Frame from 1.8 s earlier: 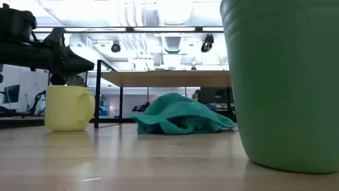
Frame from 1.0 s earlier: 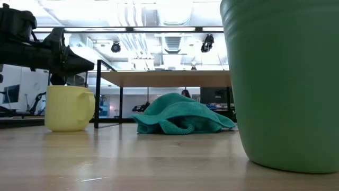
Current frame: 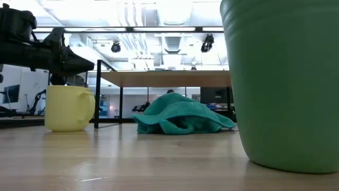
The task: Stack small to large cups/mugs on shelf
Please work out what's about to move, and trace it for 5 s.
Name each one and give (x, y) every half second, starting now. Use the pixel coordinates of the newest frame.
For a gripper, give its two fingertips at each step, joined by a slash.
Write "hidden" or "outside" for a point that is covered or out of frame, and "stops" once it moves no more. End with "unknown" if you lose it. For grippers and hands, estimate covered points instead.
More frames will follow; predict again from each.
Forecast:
robot's left gripper: (93, 71)/(93, 69) (93, 71)/(93, 69) (93, 71)/(93, 69) (93, 71)/(93, 69) (93, 69)/(93, 68) (91, 28)/(90, 25) (94, 0)/outside outside outside outside outside
robot's right gripper: (278, 32)/(277, 34) (278, 32)/(277, 34) (278, 32)/(277, 34) outside outside outside (278, 3)/(277, 5) (270, 19)/(270, 20) (285, 27)/(284, 28) (271, 29)/(271, 30) (280, 53)/(278, 54)

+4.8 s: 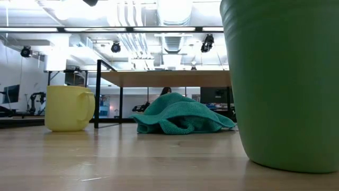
robot's right gripper: (280, 44)/(279, 45) (279, 59)/(278, 59) (273, 50)/(272, 51) (263, 41)/(262, 42) (262, 36)/(259, 41) (275, 59)/(273, 61) (277, 79)/(278, 79) (270, 79)/(273, 79) (273, 83)/(276, 83) (272, 81)/(276, 82) (278, 84)/(282, 84)

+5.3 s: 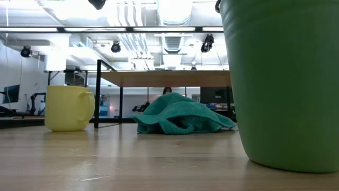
clear glass cup: hidden hidden hidden hidden (204, 45) (204, 36) (213, 47) (214, 52) (212, 55) (212, 57) (212, 58)
robot's right gripper: (279, 87)/(282, 88) (278, 89)/(280, 89) (277, 90)/(277, 90) (249, 73)/(249, 73) (221, 40)/(221, 40) (214, 31)/(214, 31) (219, 40)/(219, 40) (219, 45)/(219, 45) (215, 47)/(215, 47) (214, 50)/(216, 51) (209, 50)/(212, 51)

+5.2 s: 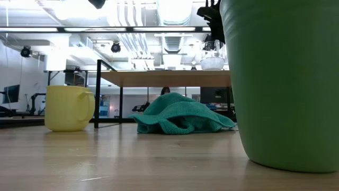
robot's left gripper: outside outside outside outside outside outside (67, 6)/(67, 3) (57, 42)/(58, 40) (59, 61)/(60, 59) (60, 76)/(61, 74) (66, 77)/(67, 74)
robot's right gripper: (209, 50)/(212, 51) (204, 40)/(207, 41) outside/(196, 1) outside outside outside outside outside stops

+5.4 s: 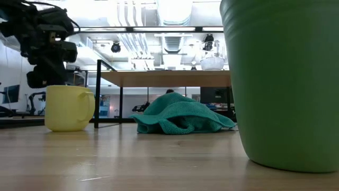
yellow mug: (69, 108) (75, 91) (80, 74) (86, 56) (109, 21) (121, 24) (129, 28) (135, 25) (138, 20) (139, 20) (142, 19)
robot's left gripper: (65, 86)/(67, 80) (65, 90)/(68, 85) (67, 93)/(68, 90) (83, 59)/(83, 59) (101, 30)/(101, 30) (114, 33)/(114, 33) (123, 34)/(123, 34) (127, 31)/(127, 31) (132, 23)/(132, 23) stops
robot's right gripper: outside outside outside outside outside outside/(146, 3) outside/(145, 5) outside/(146, 6) (141, 1)/(148, 7) (142, 2)/(147, 6) (143, 3)/(145, 4)

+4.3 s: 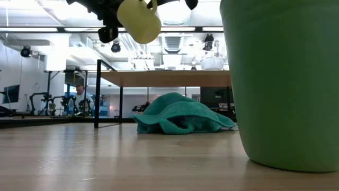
yellow mug: (139, 19) (138, 20) (149, 18) (161, 16) (173, 13) (170, 22) (168, 30) (166, 38) (166, 45) (161, 52) (162, 56)
robot's left gripper: (132, 24)/(132, 24) (131, 24)/(131, 24) (131, 25)/(132, 22) (129, 21)/(130, 14) (121, 3)/outside (117, 0)/outside (115, 4)/outside outside outside outside outside
robot's right gripper: (141, 1)/(148, 7) (143, 3)/(145, 4) (144, 3)/(146, 4) (155, 10)/(155, 10) (145, 6)/(145, 6) (129, 23)/(129, 23) (132, 30)/(132, 30) (139, 38)/(139, 38) (141, 44)/(141, 44) (134, 47)/(134, 47) (136, 54)/(136, 54)

